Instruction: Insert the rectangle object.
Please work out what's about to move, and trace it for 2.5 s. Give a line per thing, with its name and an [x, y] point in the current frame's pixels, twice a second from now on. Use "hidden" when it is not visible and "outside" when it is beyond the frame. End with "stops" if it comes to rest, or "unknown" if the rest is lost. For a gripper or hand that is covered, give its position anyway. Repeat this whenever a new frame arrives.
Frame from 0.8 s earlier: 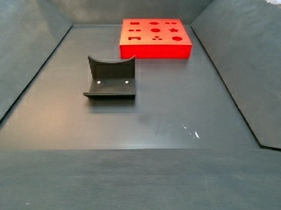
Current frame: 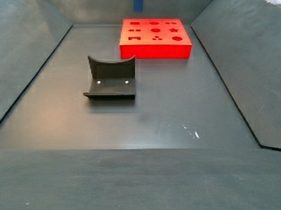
blue rectangular peg: [138, 5] [132, 8] [133, 10] [134, 11] stops

